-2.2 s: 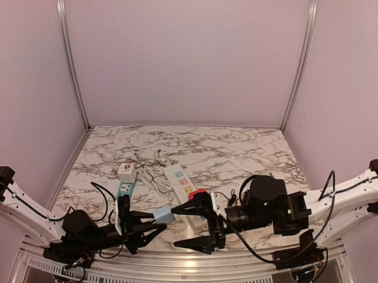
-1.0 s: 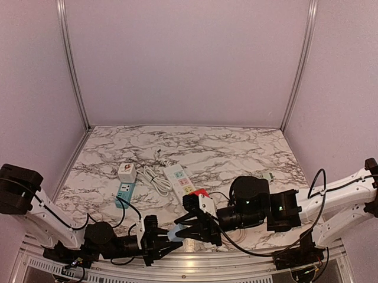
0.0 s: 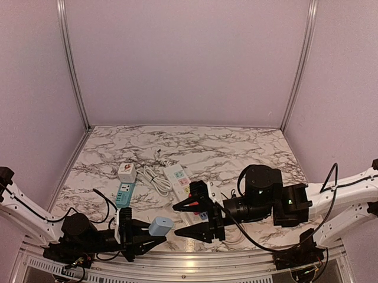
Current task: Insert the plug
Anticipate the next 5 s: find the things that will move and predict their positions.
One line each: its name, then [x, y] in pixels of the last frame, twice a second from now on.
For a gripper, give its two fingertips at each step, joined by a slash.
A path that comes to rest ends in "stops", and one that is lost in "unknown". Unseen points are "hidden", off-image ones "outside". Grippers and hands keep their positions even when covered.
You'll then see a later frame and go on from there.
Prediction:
light blue plug adapter: [161, 226] [164, 235] [166, 238] [168, 239] [167, 236] [164, 235] [161, 242] [160, 242] [160, 242] [163, 233] [172, 212]
robot's left gripper: [164, 230]/[166, 238] [166, 238]/[166, 246] [169, 241]/[170, 249] [171, 242]/[171, 250] [166, 228]/[168, 258] [136, 208]/[143, 237] [132, 206]/[141, 233] [133, 207]/[141, 234] [134, 209]/[144, 235] [128, 204]/[140, 228] [122, 200]/[137, 219]
robot's right gripper: [175, 233]/[174, 211] [168, 248]/[165, 226] [167, 246]/[165, 236] [166, 247]/[164, 236] [166, 244]/[164, 237] [162, 242]/[161, 236] [158, 248]/[158, 242] [157, 248]/[157, 242] [157, 247]/[158, 241] [157, 243]/[158, 237] [171, 212]/[174, 208]

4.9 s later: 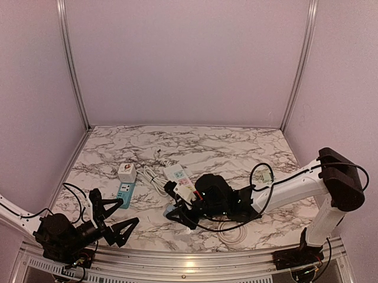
light blue plug adapter: [171, 212] [180, 209] [186, 197] [171, 173] hidden hidden hidden hidden hidden hidden hidden
robot's left gripper: [122, 201]/[138, 220] [119, 199]/[135, 217] [120, 200]/[136, 218] [116, 199]/[133, 214] [112, 198]/[130, 212] stops
robot's right gripper: [168, 216]/[170, 212] [176, 212]/[178, 208] [182, 199]/[185, 195] [171, 178]/[175, 175] [173, 166]/[177, 163] [184, 166]/[188, 163] [183, 175]/[187, 172] [185, 175]/[188, 172] [185, 178]/[188, 175] [182, 181]/[186, 179] [184, 183]/[188, 181]

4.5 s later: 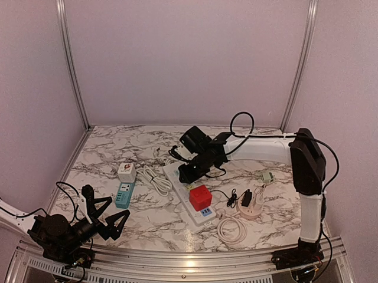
robot's right gripper: [182, 181]/[186, 179] [184, 183]/[188, 181] [184, 184]/[188, 182] [184, 184]/[188, 182] [185, 195]/[193, 191] [185, 193]/[194, 188] [189, 189]/[194, 186] [189, 188]/[193, 185] [186, 187]/[190, 184] stops

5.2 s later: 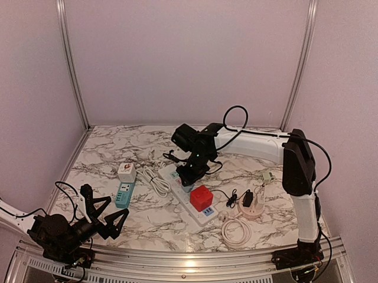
robot's right gripper: [185, 185]/[189, 183] [182, 186]/[185, 183] [181, 185]/[185, 182] [177, 175]/[198, 158] [221, 164]/[246, 157] [261, 143]/[282, 151] [260, 158]/[280, 167] [258, 160]/[277, 170] [255, 165]/[274, 174] [257, 167]/[276, 177] [253, 172]/[271, 180]

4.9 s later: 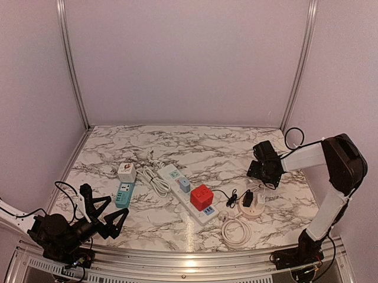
robot's left gripper: [110, 198]/[127, 210] [110, 198]/[127, 211] [111, 198]/[128, 211] [115, 202]/[134, 217] [112, 199]/[131, 213] [112, 199]/[130, 212] [112, 199]/[130, 212] [113, 200]/[131, 214] stops
robot's right gripper: [253, 172]/[272, 180] [253, 172]/[269, 178] [253, 169]/[268, 175] [252, 167]/[265, 173] [250, 167]/[263, 172] [250, 166]/[263, 172] [249, 165]/[262, 170] [248, 165]/[261, 170] [247, 166]/[260, 170] [245, 166]/[258, 170] [240, 167]/[253, 171]

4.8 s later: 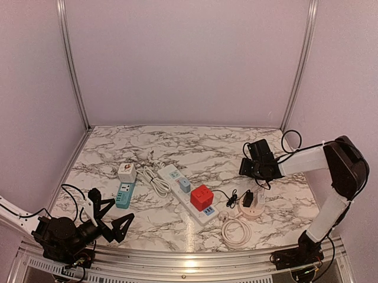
pale green plug adapter: hidden hidden hidden hidden hidden [256, 174] [256, 174] hidden hidden [46, 198] [47, 199]
robot's right gripper: [241, 168]/[254, 171] [240, 168]/[252, 170] [239, 169]/[251, 171] [238, 169]/[249, 171] [238, 168]/[249, 171] [241, 157]/[255, 161] [245, 161]/[261, 165] [250, 172]/[262, 175] [253, 164]/[257, 165] [250, 160]/[255, 161] [246, 160]/[252, 161]

